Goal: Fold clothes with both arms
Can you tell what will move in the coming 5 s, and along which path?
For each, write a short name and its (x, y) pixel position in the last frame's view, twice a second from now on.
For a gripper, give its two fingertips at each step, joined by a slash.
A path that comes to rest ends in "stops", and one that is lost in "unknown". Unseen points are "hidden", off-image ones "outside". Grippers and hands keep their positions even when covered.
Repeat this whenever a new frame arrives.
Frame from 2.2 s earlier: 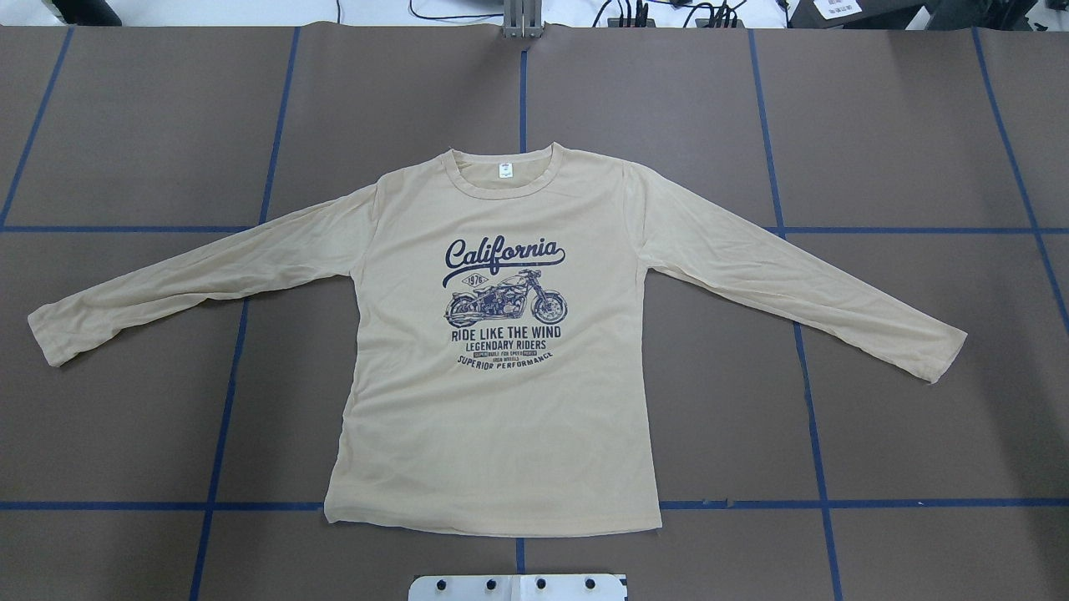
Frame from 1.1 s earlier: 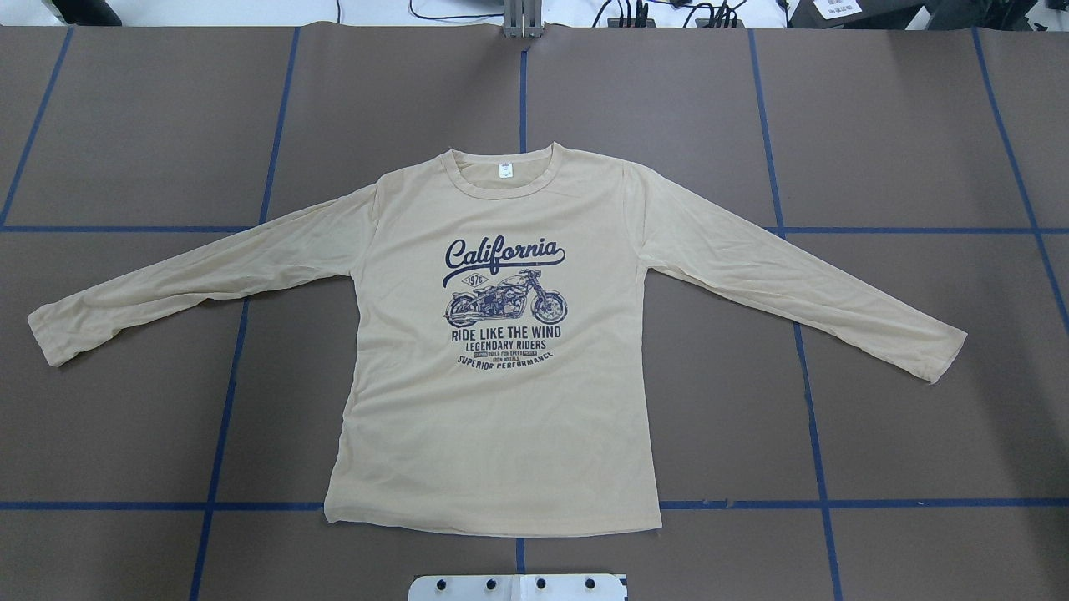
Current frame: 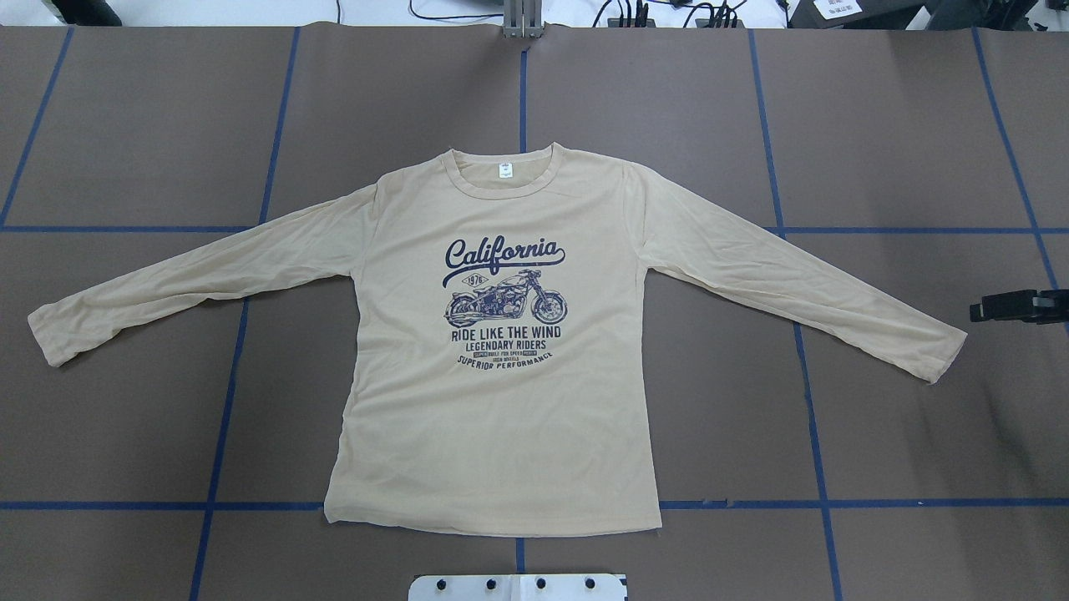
robot's right gripper: (966, 318)/(1024, 320) (953, 322)/(983, 323) (948, 321)/(969, 322) (948, 332)/(968, 332) (957, 342)/(977, 342) (961, 341)/(963, 341) (956, 340)/(963, 341) (950, 339)/(964, 339) (951, 338)/(954, 338) (923, 316)/(924, 316) (795, 240)/(796, 240)

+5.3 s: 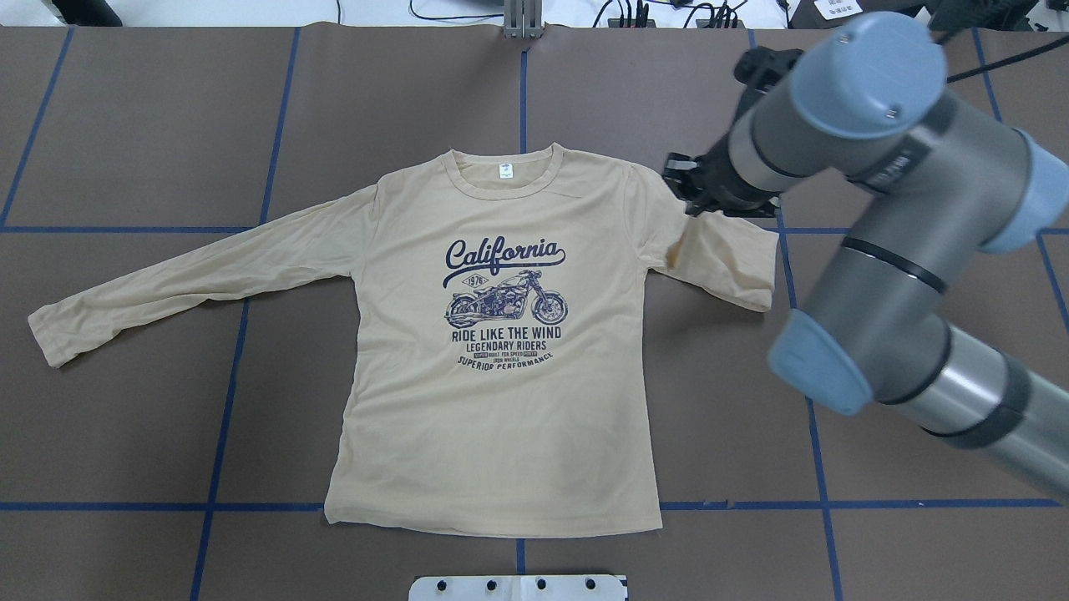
robot's left gripper: outside outside outside outside outside outside outside/(1, 291) (2, 288)/(46, 324) (12, 323)/(54, 359) (27, 342)/(62, 375) (36, 348)/(63, 373)
robot's right gripper: (693, 209)/(694, 209) (506, 140)/(507, 141) (366, 141)/(370, 143) (298, 106)/(352, 141) (387, 102)/(452, 137) (581, 149)/(652, 171) (784, 179)/(860, 182) (959, 215)/(1030, 212) (1028, 244)/outside stops

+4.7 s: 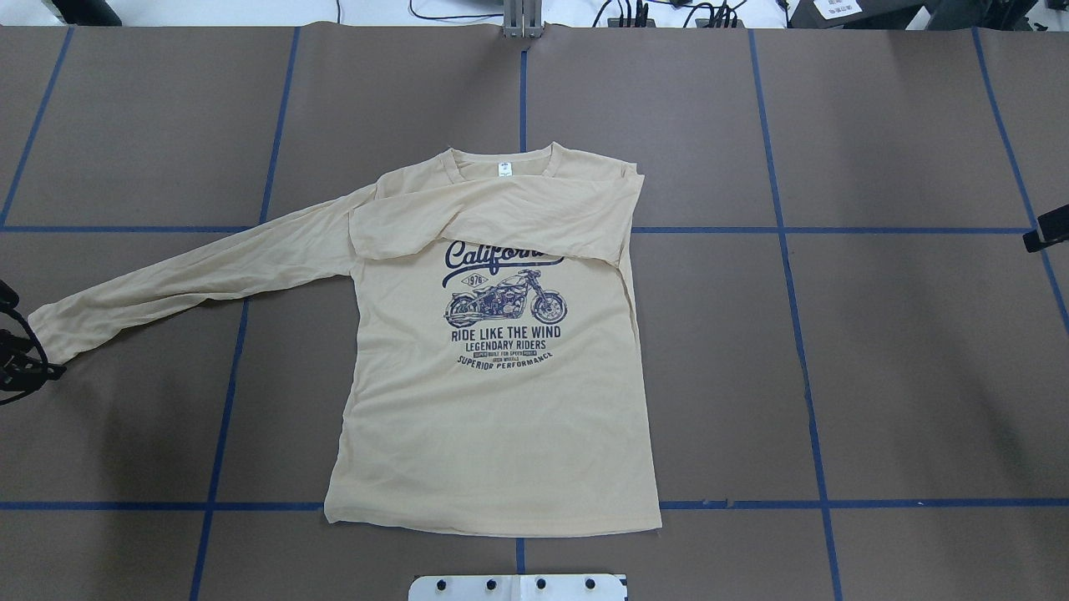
cream long-sleeve printed shirt: (463, 342) (463, 342) (463, 342) (463, 342) (463, 342) (463, 342) (464, 342) (478, 343) (491, 344) (496, 347) (498, 349)
robot's left gripper: (35, 348)/(62, 373) (39, 348)/(64, 371) (43, 348)/(62, 365) (43, 346)/(63, 365) (46, 350)/(61, 364) (57, 354)/(58, 354) (87, 345)/(88, 345) (194, 274)/(194, 274) (353, 204)/(353, 204) (570, 213)/(570, 213) (652, 254)/(671, 255)

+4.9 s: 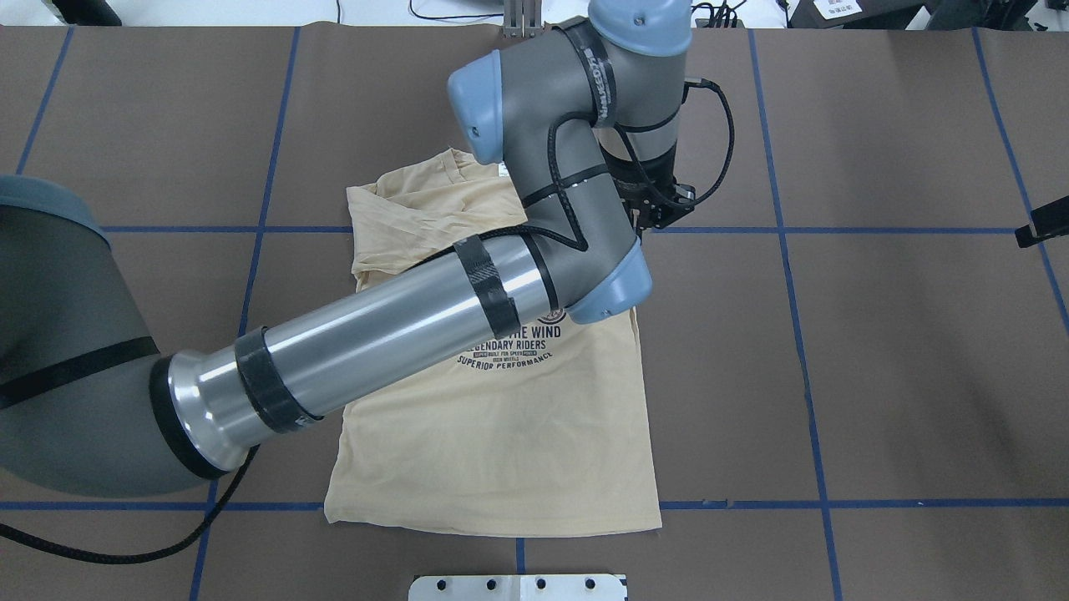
robot's left gripper: (637, 244)/(646, 244) (655, 259)/(713, 257) (577, 282)/(646, 285) (432, 361)/(498, 375) (386, 446)/(452, 457) (345, 469)/(408, 482) (313, 476)/(371, 487) (311, 490)/(365, 501) (322, 502)/(368, 512) (339, 505)/(365, 510) (346, 506)/(356, 508)
robot's right gripper: (1022, 240)/outside (1013, 229)/outside (927, 222)/(992, 235) (808, 292)/(873, 313) (742, 386)/(808, 407) (704, 425)/(771, 444) (659, 435)/(728, 457) (653, 444)/(723, 465) (653, 446)/(722, 466) stops

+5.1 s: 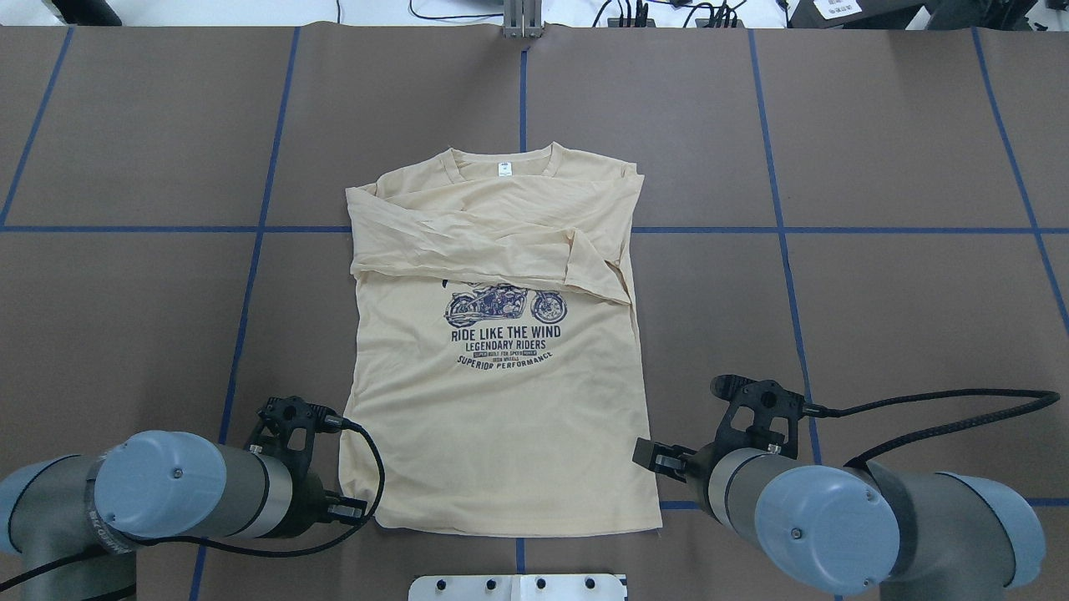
cream long-sleeve printed shirt: (498, 349) (498, 349) (498, 349) (498, 349) (498, 349) (501, 352) (493, 424) (483, 414) (483, 376) (478, 362) (478, 359)
robot's left gripper: (349, 507)/(354, 508) (353, 507)/(353, 507) (353, 507)/(354, 507) (354, 507)/(354, 507) (355, 508)/(355, 508) (357, 527)/(357, 527) outside (302, 552)/(303, 552) (321, 442)/(321, 442) (299, 355)/(300, 355) (325, 309)/(325, 309)
robot's right gripper: (648, 458)/(716, 478) (640, 492)/(698, 511) (654, 516)/(681, 524) (643, 517)/(670, 525) (647, 517)/(661, 522) (655, 495)/(656, 496) (716, 519)/(717, 520) (681, 472)/(682, 473) (646, 355)/(647, 355) (632, 299)/(633, 299) (608, 268)/(609, 269)

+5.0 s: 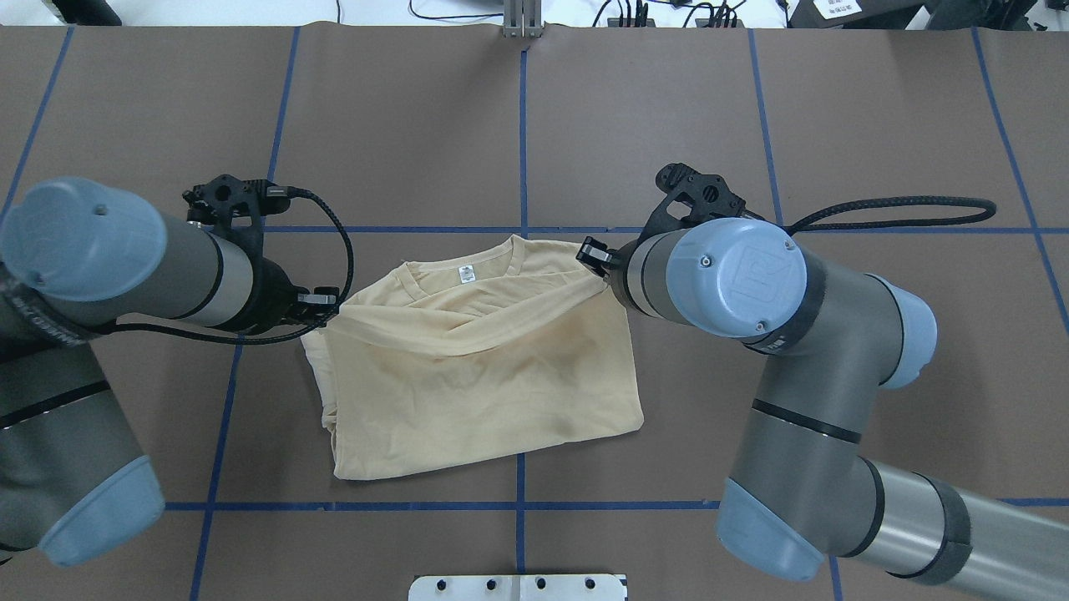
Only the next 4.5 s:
robot's left gripper: (325, 309)/(325, 309) (324, 296)/(325, 296) (314, 285)/(329, 287) (295, 291)/(352, 302) (288, 371)/(347, 387) (313, 447)/(359, 460) (324, 467)/(361, 479) stops
robot's right gripper: (608, 269)/(609, 269) (618, 256)/(619, 256) (628, 250)/(630, 251) (610, 223)/(655, 247) (613, 217)/(669, 244) stops

